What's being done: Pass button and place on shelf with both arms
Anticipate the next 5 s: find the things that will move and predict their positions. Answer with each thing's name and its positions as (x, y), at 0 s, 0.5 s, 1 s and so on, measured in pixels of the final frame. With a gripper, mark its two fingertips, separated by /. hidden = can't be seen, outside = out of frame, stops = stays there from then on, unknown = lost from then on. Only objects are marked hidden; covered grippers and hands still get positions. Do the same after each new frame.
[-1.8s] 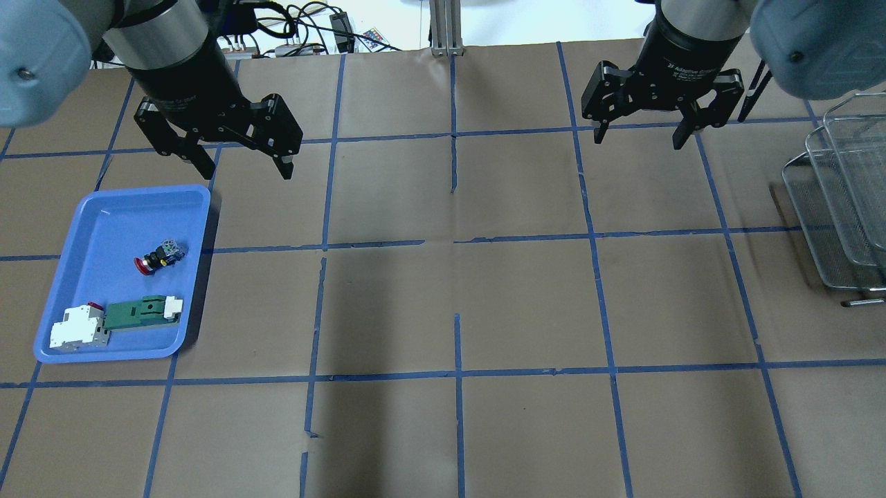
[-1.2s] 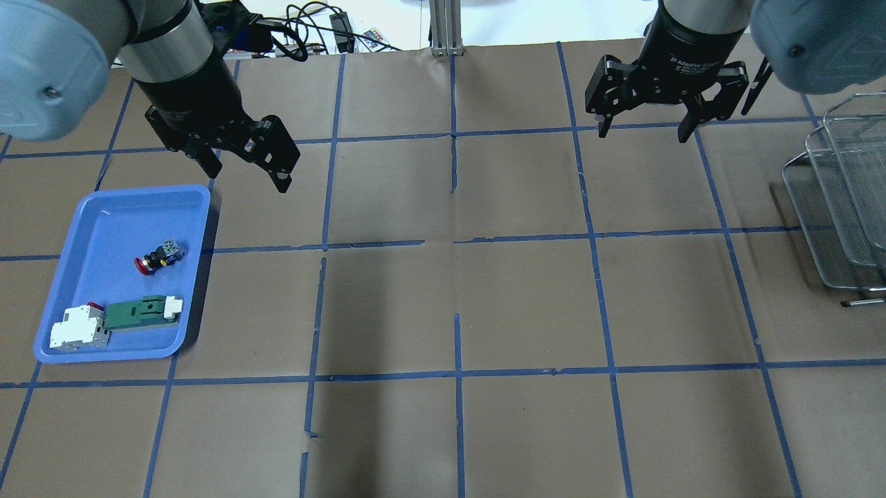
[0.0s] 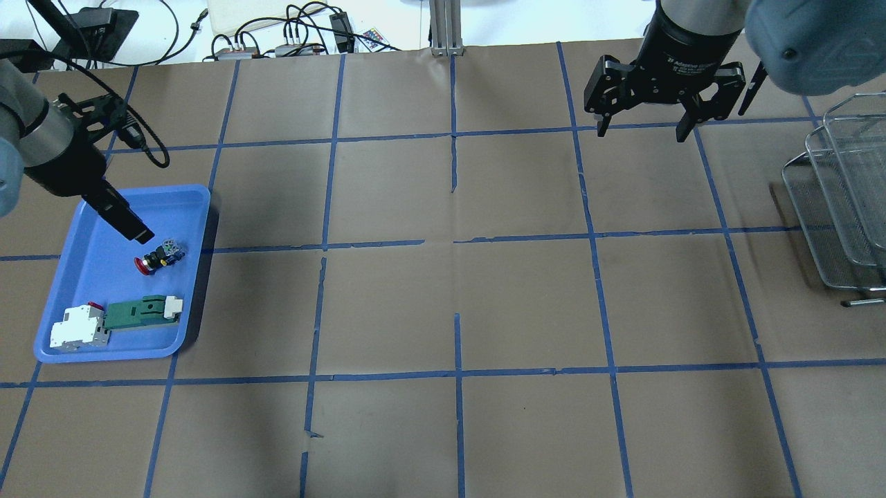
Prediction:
red push button switch: (159, 257) (159, 257) (159, 257) (159, 257) (159, 257) (156, 256) (171, 216) (255, 152) (362, 125) (448, 103) (517, 115)
robot's left gripper: (112, 207)/(142, 241) (98, 224)/(122, 255) (122, 233)/(141, 264) (138, 247)/(154, 277) (146, 253)/(158, 276) (147, 254)/(153, 265) (166, 212)/(171, 225) (251, 147)/(254, 162) (374, 118)/(377, 135) (453, 98)/(456, 118) (519, 117)/(521, 140)
robot's right gripper: (605, 132)/(678, 136) (604, 133)/(676, 138) (603, 132)/(675, 137) (603, 133)/(675, 137) (602, 121)/(674, 127) (593, 115)/(663, 122) (581, 115)/(647, 119) (574, 118)/(629, 102) (596, 121)/(628, 88) (605, 122)/(614, 71) (611, 138)/(599, 71)

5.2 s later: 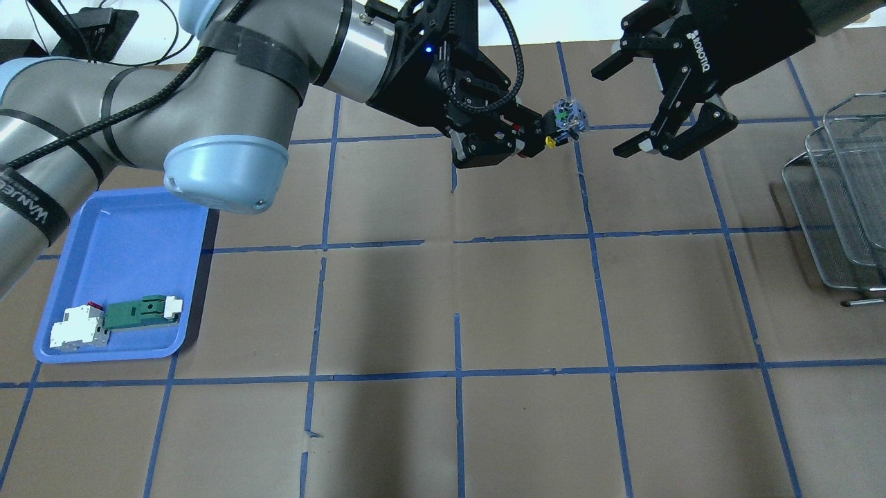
red push button switch: (551, 127) (562, 126) (568, 119) (570, 118) (571, 118) (575, 119) (581, 119) (594, 123) (608, 127) (720, 132) (831, 137)
robot's left gripper: (540, 126)/(542, 149) (550, 125)/(552, 150) (554, 119)/(556, 144) (557, 116)/(559, 142) (557, 117)/(559, 143) (559, 115)/(561, 142) (565, 114)/(567, 141) (553, 87)/(557, 155) (479, 90)/(497, 160) (366, 97)/(412, 149) (291, 144)/(358, 170)
robot's right gripper: (616, 152)/(596, 81) (620, 172)/(594, 97) (613, 175)/(588, 97) (600, 167)/(580, 88) (593, 162)/(576, 92) (583, 149)/(573, 106) (582, 146)/(573, 107) (581, 145)/(573, 110) (617, 144)/(610, 111) (755, 119)/(751, 92) outside

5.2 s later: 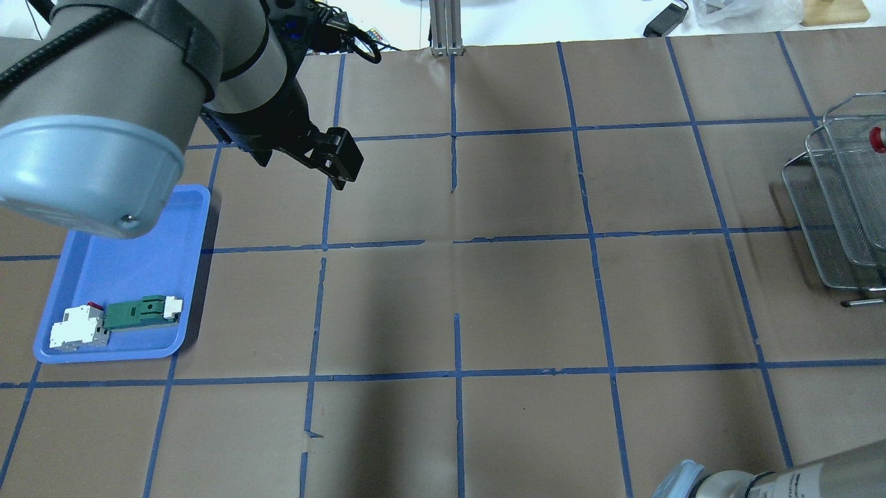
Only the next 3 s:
red push button switch: (882, 140) (883, 159) hidden hidden hidden hidden hidden
robot's left gripper: (272, 160)/(341, 181) (261, 170)/(333, 188) (246, 166)/(323, 180) (210, 176)/(292, 183) (249, 216)/(321, 213) (223, 222)/(294, 213) (234, 197)/(303, 188)
robot's right gripper: outside outside outside outside (755, 152)/(793, 116) (659, 146)/(720, 125) (596, 152)/(669, 147)

